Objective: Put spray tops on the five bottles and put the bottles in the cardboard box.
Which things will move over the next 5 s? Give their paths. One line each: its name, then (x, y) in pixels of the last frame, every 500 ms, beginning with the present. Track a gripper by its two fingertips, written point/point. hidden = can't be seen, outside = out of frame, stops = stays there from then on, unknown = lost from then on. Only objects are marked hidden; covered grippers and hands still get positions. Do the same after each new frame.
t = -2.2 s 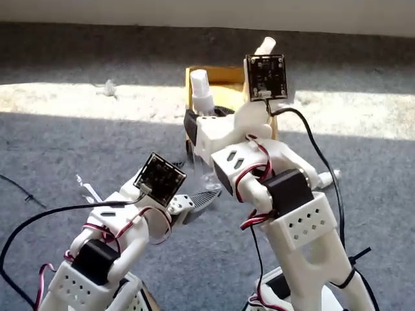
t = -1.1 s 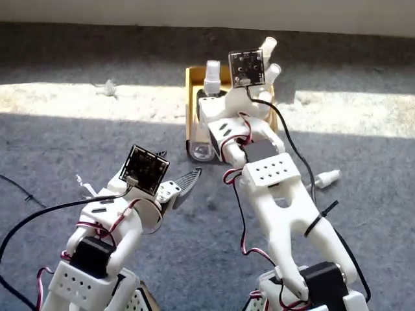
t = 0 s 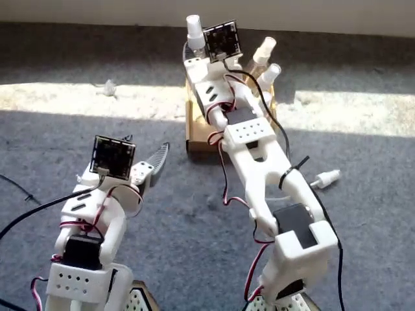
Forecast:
clear bottle with white spray top: (198, 65) (204, 73) (210, 79) (212, 81) (213, 86) stops
clear plastic bottle: (97, 207) (97, 207) (97, 207) (97, 207) (97, 207) (97, 207) (97, 207) (97, 207) (97, 207) (92, 208) (106, 213)
right gripper: (185, 43)/(204, 41) (195, 53)/(213, 52) (201, 58)/(223, 57) (202, 55)/(232, 53) (200, 42)/(235, 40) (200, 6)/(236, 6) (155, 83)/(185, 72) (111, 156)/(136, 138) (83, 199)/(107, 182) (78, 205)/(100, 192) (91, 205)/(108, 196)

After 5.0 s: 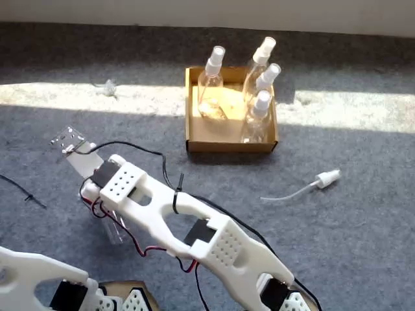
clear plastic bottle: (106, 213) (200, 148) (316, 157) (405, 230) hidden hidden (375, 225) (372, 225) (380, 241) (387, 251) (387, 251)
white spray top with tube: (310, 185) (310, 185) (310, 185) (310, 185) (310, 185) hidden (288, 195) stops
left gripper: outside outside outside (239, 157)/(244, 186) (268, 184)/(271, 214) (268, 183)/(270, 197) (222, 160)/(226, 169) (190, 155)/(195, 161) (223, 174)/(229, 188) (257, 179)/(265, 198) (270, 168)/(279, 187)
right gripper: (91, 205)/(108, 196) (187, 131)/(208, 126) (309, 131)/(327, 134) (406, 199)/(414, 209) outside outside (364, 195)/(383, 204) (366, 193)/(386, 201) (381, 209)/(399, 218) (390, 221)/(407, 231) (390, 221)/(407, 231)

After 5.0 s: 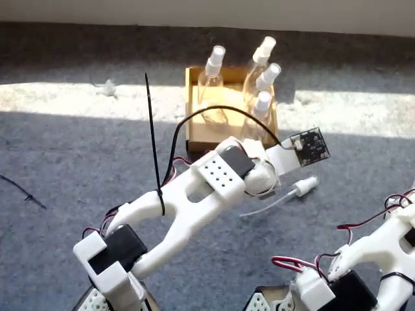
clear plastic bottle: (387, 251) (387, 251) (387, 251) (387, 251) (384, 247) (355, 229) (322, 198) (322, 193) (322, 193) hidden hidden
white spray top with tube: (288, 195) (289, 196) (289, 195) (289, 194) (268, 179) (182, 133) (110, 163) (119, 171) stops
left gripper: (270, 168)/(279, 187) (262, 193)/(267, 216) (264, 195)/(268, 211) (265, 197)/(268, 206) (248, 184)/(252, 189) (171, 143)/(176, 146) (104, 167)/(112, 168) (113, 187)/(121, 188) (112, 188)/(126, 190) (112, 188)/(128, 191) (112, 189)/(129, 192)
right gripper: (390, 221)/(407, 231) (390, 221)/(407, 231) (390, 221)/(407, 231) (390, 221)/(407, 231) (385, 218)/(403, 228) (350, 203)/(368, 208) (309, 180)/(329, 178) (309, 179)/(328, 176) (307, 179)/(331, 177) (311, 182)/(337, 181) (319, 185)/(345, 186)

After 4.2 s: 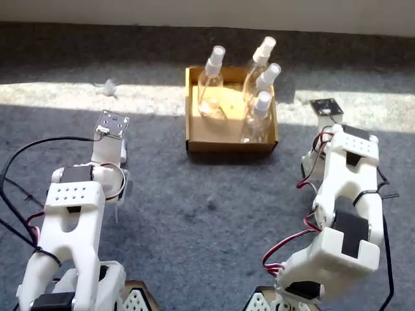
clear plastic bottle: (322, 193) hidden hidden hidden hidden hidden hidden hidden hidden (274, 187) (272, 186)
left gripper: (112, 188)/(128, 190) (112, 188)/(128, 191) (112, 189)/(129, 192) (112, 189)/(130, 192) (112, 189)/(130, 192) (112, 189)/(130, 192) (112, 189)/(130, 192) (108, 186)/(134, 192) (99, 149)/(126, 154) (110, 148)/(134, 151) (117, 151)/(131, 154)
right gripper: (306, 179)/(333, 178) (314, 183)/(340, 183) (322, 186)/(348, 188) (323, 197)/(350, 199) (323, 204)/(349, 205) (322, 209)/(346, 210) (326, 211)/(346, 213) (335, 187)/(355, 188) (304, 165)/(326, 163) (260, 186)/(283, 178) (258, 185)/(281, 176)

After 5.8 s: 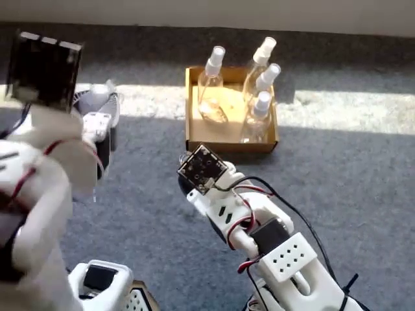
clear plastic bottle: (193, 171) (200, 183) (201, 185) (202, 187) (202, 187) (202, 187) (205, 188) (210, 190) (208, 185) (206, 180) (206, 176)
white spray top with tube: (97, 126) (163, 102) (181, 110) (186, 113) (183, 116) (187, 124) (199, 152) (208, 166) (206, 162) (203, 158) (202, 155)
left gripper: (89, 90)/(117, 93) (150, 71)/(181, 71) (172, 78)/(199, 79) (178, 80)/(204, 83) (176, 84)/(203, 87) (184, 91)/(208, 95) (193, 126)/(213, 130) (203, 143)/(222, 150) (198, 140)/(218, 147) (193, 137)/(214, 144) (186, 132)/(210, 139)
right gripper: (179, 172)/(202, 156) (179, 183)/(199, 162) (181, 185)/(202, 164) (182, 187)/(203, 165) (182, 187)/(203, 165) (182, 187)/(203, 165) (182, 189)/(207, 168) (191, 190)/(217, 170) (191, 185)/(216, 167) (190, 181)/(215, 163) (190, 177)/(215, 161)

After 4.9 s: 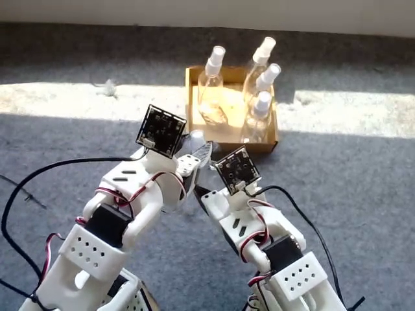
clear plastic bottle: (205, 176) (209, 177) (213, 177) (216, 178) stops
white spray top with tube: (201, 155) (204, 155) (207, 154) (210, 154) (211, 155) (211, 155) (211, 157) (211, 160) (212, 162) stops
left gripper: (189, 135)/(211, 141) (176, 122)/(206, 130) (163, 109)/(200, 120) (157, 102)/(199, 114) (177, 114)/(218, 131) (196, 126)/(237, 147) (191, 120)/(229, 140) (185, 115)/(221, 132) (190, 119)/(223, 137) (211, 137)/(240, 159) (178, 91)/(220, 111)
right gripper: (189, 177)/(215, 161) (193, 176)/(218, 160) (196, 175)/(222, 160) stops

